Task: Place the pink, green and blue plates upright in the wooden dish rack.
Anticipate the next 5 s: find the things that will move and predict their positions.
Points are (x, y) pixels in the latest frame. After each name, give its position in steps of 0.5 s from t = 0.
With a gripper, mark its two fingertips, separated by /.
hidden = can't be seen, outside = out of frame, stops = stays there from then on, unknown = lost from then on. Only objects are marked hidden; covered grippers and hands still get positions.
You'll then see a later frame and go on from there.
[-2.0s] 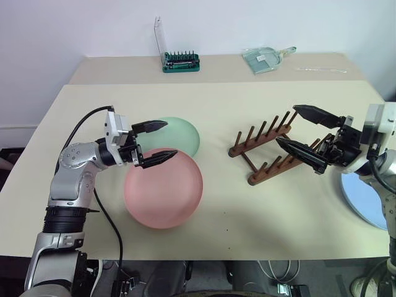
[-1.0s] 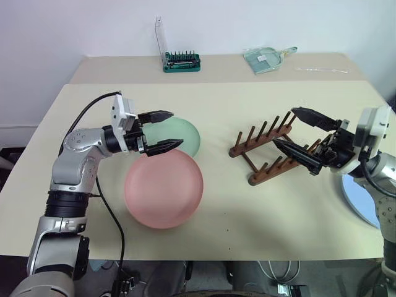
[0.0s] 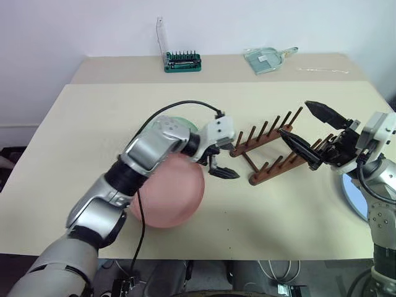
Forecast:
left gripper: (236, 149)/(240, 177) (245, 156)/(250, 184) (252, 166)/(258, 194) (255, 166)/(262, 185) (252, 166)/(257, 178) (248, 161)/(251, 173) (245, 158)/(245, 170) (243, 139)/(242, 164) (224, 119)/(230, 143) (237, 136)/(240, 145) (246, 182)/(246, 185)
right gripper: (304, 102)/(278, 130) (308, 104)/(281, 131) (312, 107)/(282, 134) (317, 110)/(286, 135) (318, 110)/(287, 135) (319, 108)/(288, 134) (320, 108)/(289, 134) (319, 109)/(289, 134) (319, 105)/(289, 131) (306, 148)/(296, 157) (292, 178)/(292, 181)

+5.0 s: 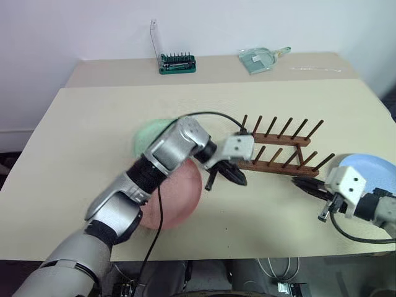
wooden dish rack: (278, 148) (277, 148) (276, 138) (276, 135) (276, 133) stops
blue plate: (380, 191) (379, 190) (377, 189) (377, 189) (377, 189) (377, 189) (377, 189) (377, 189) (371, 185) (371, 185) (374, 187)
left gripper: (246, 182)/(246, 185) (249, 173)/(249, 176) (247, 163)/(247, 166) (247, 160)/(247, 164) (246, 158)/(246, 161) (251, 140)/(252, 144) (238, 79)/(240, 86) (167, 67)/(168, 73) (122, 146)/(123, 148) (129, 182)/(124, 184) (136, 190)/(131, 191)
right gripper: (292, 178)/(292, 181) (291, 173)/(290, 176) (291, 163)/(290, 165) (290, 160)/(289, 161) (289, 157)/(287, 158) (289, 152)/(287, 155) (298, 118)/(292, 130) (295, 117)/(287, 148) (277, 122)/(270, 153) (273, 123)/(267, 153) (277, 119)/(267, 150)

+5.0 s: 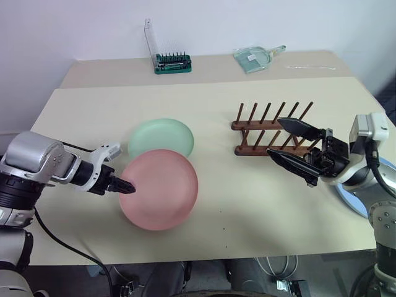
pink plate: (158, 190) (153, 183) (183, 75) (195, 43) (207, 39) (225, 38) (246, 28) (298, 0) (313, 42) (331, 75) (338, 79)
green plate: (161, 144) (159, 147) (159, 147) (158, 147) (157, 147) (157, 147) (156, 148) (152, 149) (154, 148) stops
blue plate: (374, 187) (374, 187) (374, 187) (374, 187) (372, 186) (372, 186) (370, 185) (363, 181) (367, 183) (369, 184) (369, 184)
left gripper: (136, 190)/(131, 191) (124, 183)/(121, 184) (161, 103)/(158, 106) (180, 81)/(178, 84) (192, 78)/(190, 82) (203, 74)/(200, 77) (204, 63)/(205, 66) (199, 90)/(217, 96) (199, 89)/(209, 109) (199, 89)/(205, 120) (199, 88)/(205, 119)
right gripper: (277, 119)/(267, 150) (277, 117)/(266, 148) (283, 41)/(252, 84) (231, 62)/(220, 104) (220, 78)/(223, 103) (226, 81)/(230, 98) (235, 70)/(241, 78) (270, 22)/(272, 27) (304, 45)/(307, 49) (336, 62)/(339, 64) (348, 62)/(351, 65)

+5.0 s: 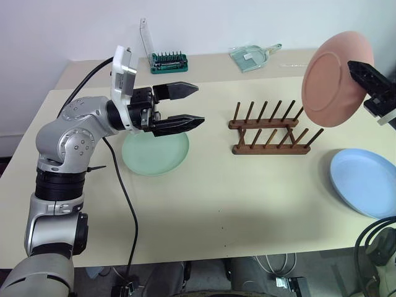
pink plate: (338, 79) (333, 90) (319, 110) stops
green plate: (155, 148) (155, 148) (155, 148) (155, 148) (155, 148) (155, 148) (158, 126) (163, 72) (168, 18) (190, 2) (227, 5)
left gripper: (199, 88)/(205, 119) (200, 88)/(206, 118) (199, 87)/(206, 118) (188, 88)/(199, 113) (139, 122)/(132, 126) (138, 136)/(129, 137) (141, 128)/(134, 129) (142, 87)/(137, 88) (143, 45)/(139, 47) (154, 22)/(151, 24) (182, 20)/(179, 24)
right gripper: (348, 62)/(351, 65) (343, 74)/(346, 76) (335, 74)/(342, 74) (374, 28)/(381, 27) (305, 85)/(302, 115) (297, 88)/(294, 115) (284, 85)/(278, 114) (255, 73)/(246, 110) (226, 61)/(214, 107) (220, 60)/(214, 96) (226, 45)/(222, 74)

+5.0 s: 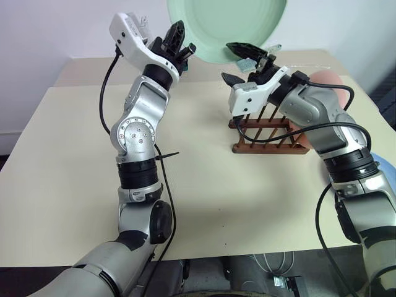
green plate: (227, 5) (241, 7) hidden (328, 0) (308, 54) (299, 80) (292, 98) (287, 106) (294, 102) (300, 108) (298, 108)
left gripper: (182, 20)/(179, 24) (192, 21)/(193, 23) (189, 28)/(215, 25) (191, 55)/(205, 84) (186, 80)/(194, 111) (186, 81)/(195, 112) (186, 82)/(195, 112) (186, 83)/(195, 111) (187, 83)/(196, 111) (188, 84)/(197, 112) (196, 117)/(197, 148)
right gripper: (226, 45)/(222, 74) (235, 46)/(239, 54) (296, 0)/(299, 0) (343, 0)/(346, 0) (321, 20)/(325, 22) (310, 50)/(313, 51) (300, 64)/(306, 63) (294, 63)/(304, 62) (318, 38)/(329, 37) (343, 22)/(352, 20) (333, 131)/(322, 155)

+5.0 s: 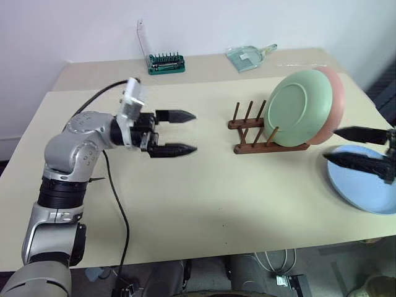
blue plate: (365, 179) (366, 182) (374, 144) (388, 81) (378, 14) (311, 23) (279, 64) (273, 80) (268, 92) (261, 111) (259, 110)
left gripper: (196, 117)/(197, 148) (215, 130)/(214, 168) (218, 132)/(217, 170) (217, 127)/(217, 164) (214, 120)/(217, 156) (211, 115)/(214, 152) (209, 114)/(212, 150) stops
right gripper: (333, 131)/(322, 155) (352, 174)/(334, 195) (363, 151)/(349, 165) (374, 92)/(370, 97) (372, 16)/(376, 15) (344, 20)/(347, 20) (300, 58)/(304, 57) (291, 75)/(295, 75) (280, 90)/(283, 89) (280, 91)/(283, 88) (282, 80)/(287, 80)

